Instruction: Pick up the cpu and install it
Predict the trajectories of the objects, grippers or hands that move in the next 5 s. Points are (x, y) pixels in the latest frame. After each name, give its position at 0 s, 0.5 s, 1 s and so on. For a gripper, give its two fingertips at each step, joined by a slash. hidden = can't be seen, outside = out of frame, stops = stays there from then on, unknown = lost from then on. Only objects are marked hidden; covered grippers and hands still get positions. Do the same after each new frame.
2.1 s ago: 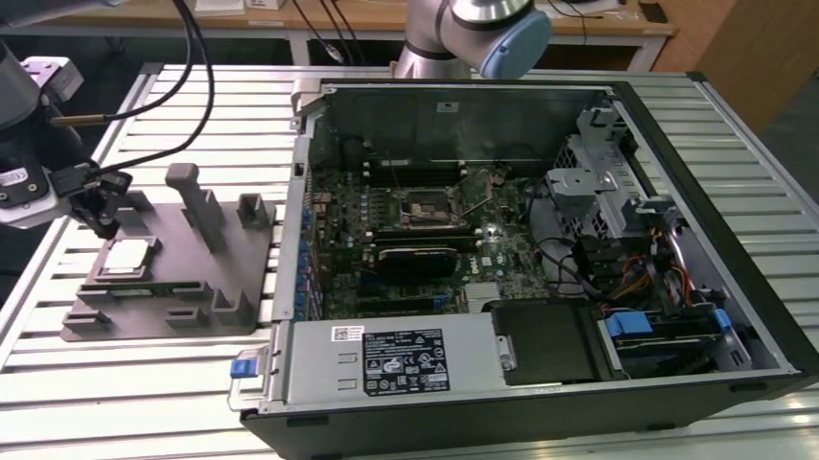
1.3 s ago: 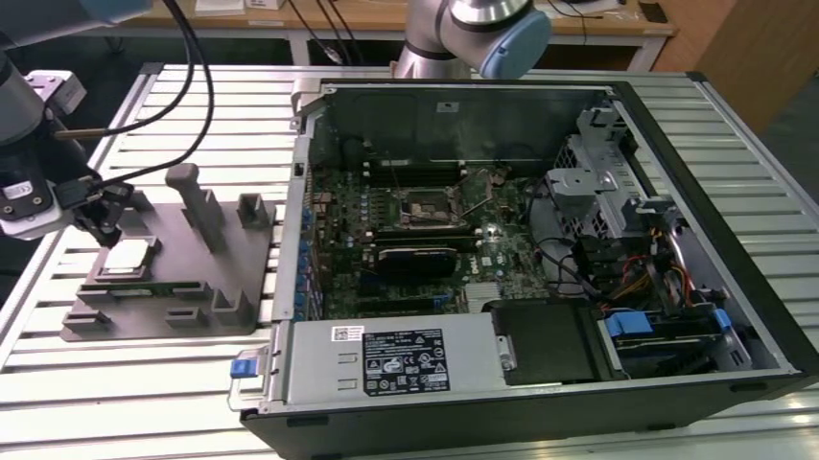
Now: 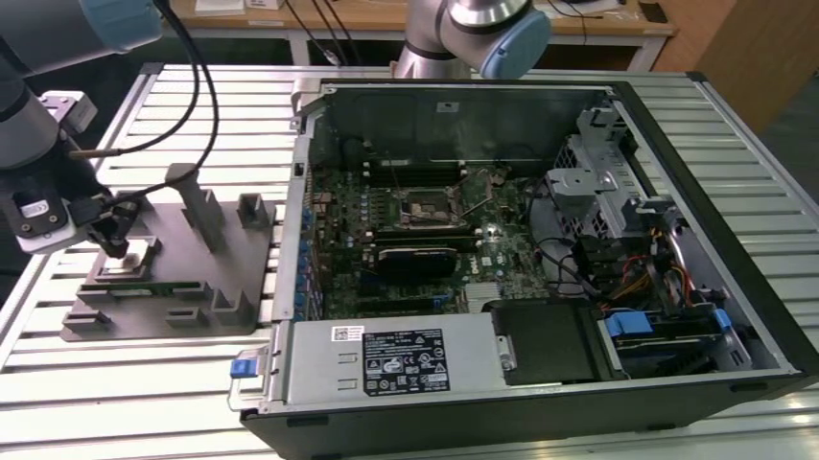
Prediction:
gripper: (128, 258)/(127, 258) (128, 259)/(128, 259) (129, 259)/(128, 259) (131, 260)/(126, 260) (139, 260)/(117, 259) (145, 259)/(110, 258) (152, 257)/(100, 257) (154, 257)/(98, 257) (155, 258)/(99, 259) (157, 258)/(100, 262) (159, 260)/(103, 265)

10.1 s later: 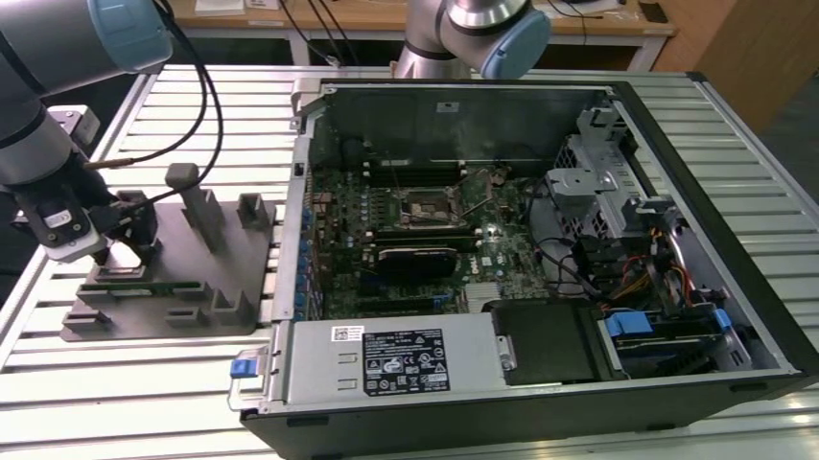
silver square CPU: (125, 254) (124, 253) (123, 251) (122, 250) (119, 247) (116, 244) (113, 240) (110, 237) (107, 233) (104, 230) (101, 226)
gripper: (153, 263)/(114, 266) (152, 263)/(116, 266) (151, 262)/(115, 264) (148, 259)/(112, 262) (146, 256)/(110, 259) (144, 254)/(107, 256) (142, 251)/(105, 254) (140, 249)/(103, 251) (138, 246)/(100, 248) (135, 243)/(97, 245) (133, 239)/(94, 241)

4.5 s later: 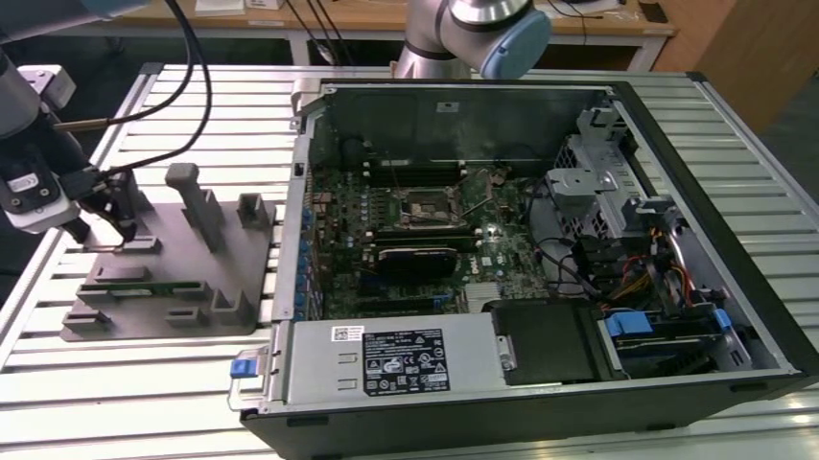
silver square CPU: (104, 230) (101, 226) (97, 222) (95, 218) (92, 215) (90, 212) (87, 208) (84, 205) (82, 201) (79, 197) (76, 193)
gripper: (135, 243)/(97, 245) (133, 239)/(94, 241) (130, 236)/(91, 238) (128, 232)/(88, 235) (126, 229)/(86, 231) (123, 225)/(83, 228) (121, 222)/(80, 224) (118, 218)/(77, 220) (116, 214)/(74, 216) (113, 210)/(71, 212) (110, 206)/(68, 208)

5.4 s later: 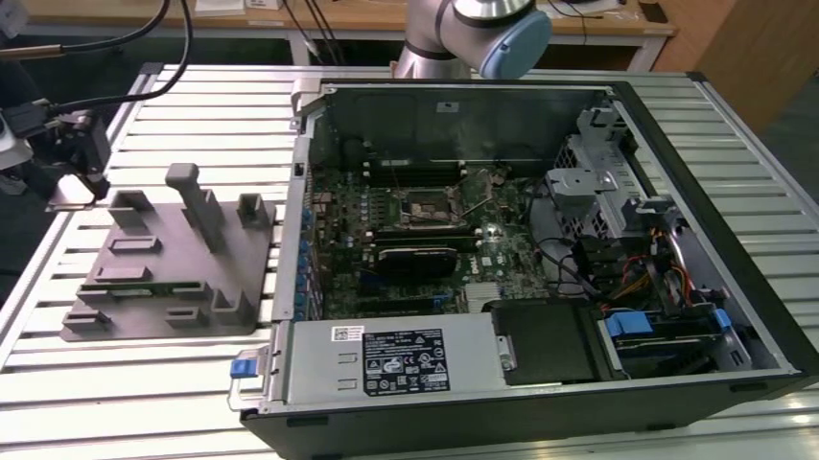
silver square CPU: (73, 189) (70, 185) (67, 181) (63, 176) (60, 171) (56, 167) (53, 162) (50, 157) (47, 153) (44, 150) (42, 148)
gripper: (108, 202)/(65, 204) (105, 198)/(62, 200) (102, 193)/(58, 195) (99, 188)/(55, 190) (96, 184)/(52, 186) (94, 180)/(49, 182) (91, 176)/(46, 178) (88, 171)/(43, 174) (86, 167)/(39, 169) (83, 164)/(37, 166) (81, 160)/(34, 162)

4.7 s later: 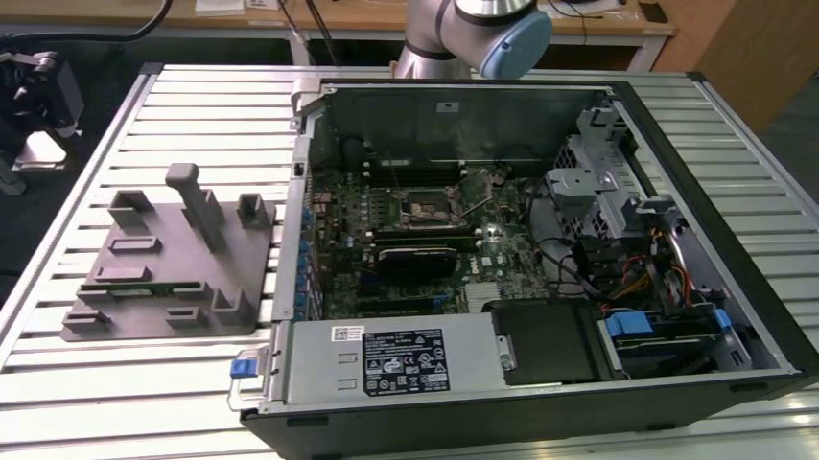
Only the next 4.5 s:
silver square CPU: (42, 148) (41, 147) (40, 146) (36, 141) (31, 134) (26, 127) (20, 120) (14, 112) stops
gripper: (82, 162)/(35, 164) (80, 159)/(34, 162) (80, 159)/(33, 162) (79, 158)/(32, 160) (75, 152)/(27, 154) (68, 144)/(19, 146) (61, 135)/(11, 137) (55, 126)/(4, 129) stops

